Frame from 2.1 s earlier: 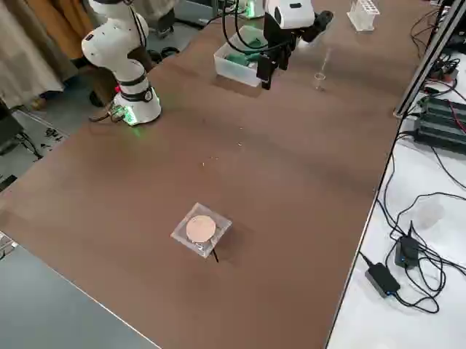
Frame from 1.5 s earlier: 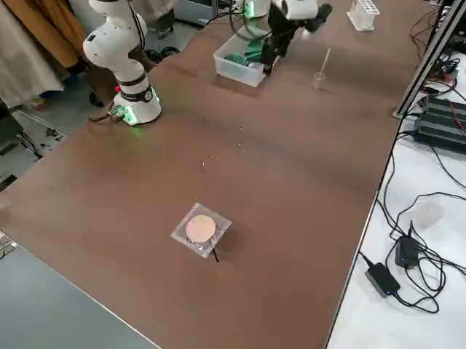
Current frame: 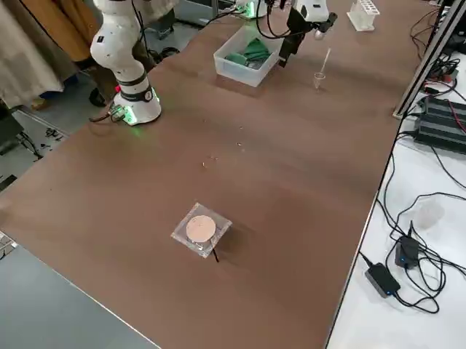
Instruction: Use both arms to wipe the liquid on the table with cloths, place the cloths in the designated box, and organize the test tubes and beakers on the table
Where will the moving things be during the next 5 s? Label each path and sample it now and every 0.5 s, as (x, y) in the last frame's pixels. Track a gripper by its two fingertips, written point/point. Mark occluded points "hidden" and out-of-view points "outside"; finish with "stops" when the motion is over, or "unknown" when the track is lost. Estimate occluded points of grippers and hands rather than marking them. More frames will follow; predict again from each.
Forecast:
green cloth: (256, 51) (256, 52) (257, 53) (257, 54) (262, 49) (279, 38) (314, 16) (324, 11) (317, 17) (310, 23) (312, 19)
robot's left gripper: (272, 10)/(283, 6) (259, 34)/(272, 30) (253, 44)/(267, 40) (254, 49)/(264, 46) (260, 50)/(262, 49) (277, 26)/(279, 25) outside (324, 24)/(325, 23) (309, 38)/(310, 37) (303, 28)/(304, 27) (311, 16)/(311, 15)
robot's right gripper: (283, 65)/(293, 53) (284, 71)/(294, 60) (283, 75)/(293, 63) (283, 75)/(293, 63) (283, 75)/(293, 63) (282, 75)/(293, 63) (281, 71)/(291, 60) (274, 55)/(284, 44) (259, 57)/(269, 48) (247, 67)/(257, 60) (243, 71)/(252, 64)

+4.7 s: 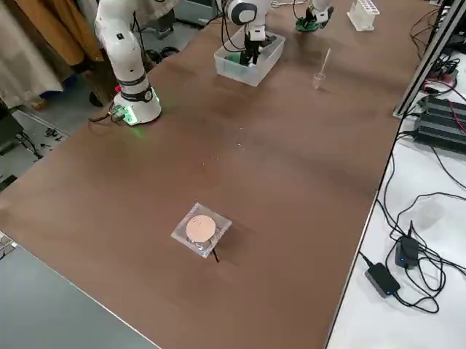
green cloth: (307, 25) (316, 15) (319, 24) (321, 37) (324, 40) (330, 31) (320, 19) (315, 15) (315, 24) (304, 30) (277, 31)
green and grey cloth: (238, 61) (238, 61) (239, 61) (241, 60) (248, 55) (262, 43) (250, 96) (236, 134) (218, 152) (208, 161) (211, 157)
robot's left gripper: (305, 24)/(305, 23) (315, 13)/(315, 12) (321, 16)/(321, 15) (322, 32)/(323, 31) (321, 43)/(321, 42) (329, 29)/(329, 28) (317, 12)/(318, 11) (312, 15)/(313, 14) (314, 33)/(314, 32) (308, 17)/(308, 16) (271, 19)/(271, 18)
robot's right gripper: (246, 71)/(255, 64) (241, 70)/(251, 63) (238, 67)/(247, 61) (242, 66)/(244, 64) (251, 57)/(252, 56) (268, 47)/(269, 46) (261, 90)/(262, 89) (241, 140)/(242, 138) (223, 155)/(224, 152) (201, 173)/(202, 171) (198, 174)/(199, 171)

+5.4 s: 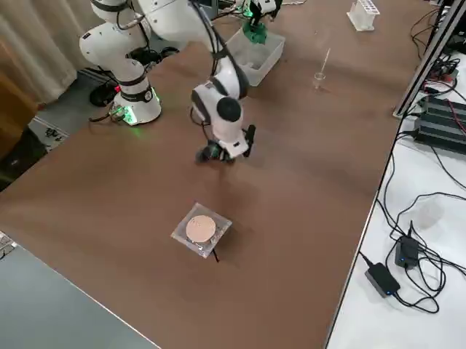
green cloth: (255, 32) (257, 49) (258, 55) (258, 55) hidden hidden hidden (258, 55) stops
green and grey cloth: (214, 154) (209, 152) (203, 157) (213, 151) (243, 122) (247, 95) (251, 68) (253, 56) (253, 63) stops
robot's left gripper: (255, 29)/(256, 27) (268, 30)/(272, 19) (300, 10)/outside (326, 12)/(328, 5) (336, 26)/(335, 23) (332, 42)/(330, 39) (332, 48)/(330, 46) stops
robot's right gripper: (224, 153)/(225, 151) (235, 139)/(235, 137) (203, 168)/(203, 166) (231, 148)/(231, 146) (254, 110)/(254, 107) (262, 55)/(262, 53) (261, 43)/(262, 41) (257, 53)/(263, 46) (274, 43)/(286, 30) (292, 71)/(301, 52) (310, 90)/(308, 70)

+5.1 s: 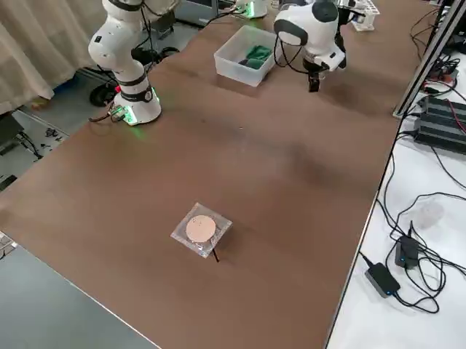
robot's left gripper: (331, 50)/(330, 49) (331, 50)/(330, 50) (334, 42)/(333, 41) (340, 9)/(339, 8) outside outside outside outside outside outside outside
robot's right gripper: (313, 90)/(310, 70) (321, 93)/(311, 75) (327, 90)/(312, 76) (320, 96)/(302, 86) (321, 84)/(304, 77) (325, 86)/(308, 79) (326, 84)/(309, 76) (326, 78)/(311, 71) (323, 77)/(316, 74) (327, 79)/(320, 75) (330, 84)/(323, 80)

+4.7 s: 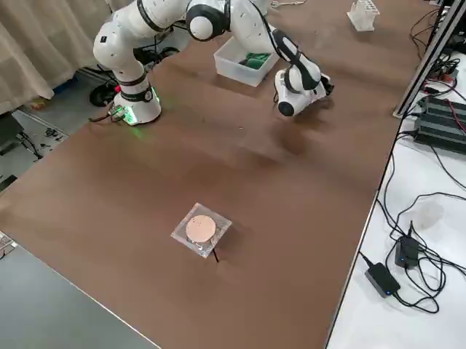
small glass beaker: hidden hidden hidden hidden hidden hidden hidden hidden (207, 197) (210, 207) (213, 217)
robot's right gripper: (330, 80)/(323, 77) (332, 87)/(325, 84) (338, 99)/(330, 96) (335, 118)/(326, 114) (321, 135)/(311, 131) (302, 145)/(291, 140) (266, 163)/(255, 156) (226, 182)/(216, 173) (221, 200)/(211, 189) (222, 217)/(212, 204) (221, 223)/(211, 208)

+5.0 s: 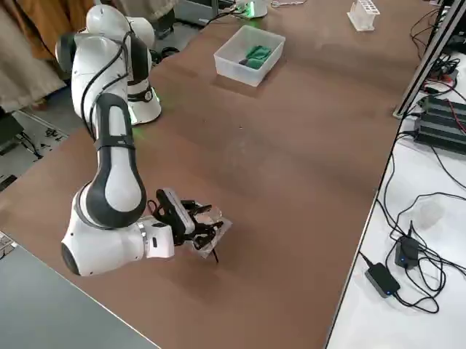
robot's right gripper: (221, 223)/(211, 208) (217, 226)/(207, 209) (209, 232)/(193, 206) (219, 193)/(199, 167) (280, 133)/(257, 108) (324, 97)/(308, 72) (322, 95)/(313, 71) (307, 85)/(305, 64) (282, 80)/(288, 60) (265, 78)/(275, 59) (264, 78)/(275, 59)

